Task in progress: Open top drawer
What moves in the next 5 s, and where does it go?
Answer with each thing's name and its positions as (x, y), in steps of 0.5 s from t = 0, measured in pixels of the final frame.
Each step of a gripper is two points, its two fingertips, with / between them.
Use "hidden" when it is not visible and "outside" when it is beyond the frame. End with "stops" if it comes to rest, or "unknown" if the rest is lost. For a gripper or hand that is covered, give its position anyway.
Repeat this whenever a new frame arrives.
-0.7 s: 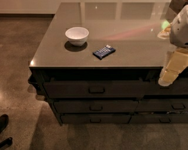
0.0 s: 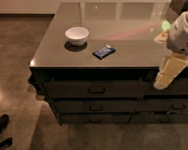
robot gripper: (154, 40)/(157, 88) (138, 52)/(140, 96) (123, 64)/(122, 105) (118, 67)/(118, 106) (106, 75)/(106, 111) (106, 77)/(105, 112) (106, 79)/(102, 114) (105, 78)/(100, 113) (104, 74)/(99, 108) (103, 71)/(98, 104) (100, 73)/(96, 104)

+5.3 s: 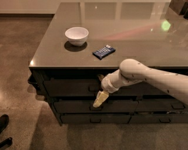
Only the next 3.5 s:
dark gray drawer: (96, 87) (97, 88) (97, 90) (97, 93) (97, 95) (97, 96) (97, 98) (97, 99)
robot gripper: (98, 75)/(95, 106) (97, 77)/(96, 109) (96, 80)/(97, 111) (95, 83)/(97, 114) (95, 87)/(96, 119) (95, 91)/(96, 124) (94, 94)/(94, 129) (93, 95)/(93, 132)

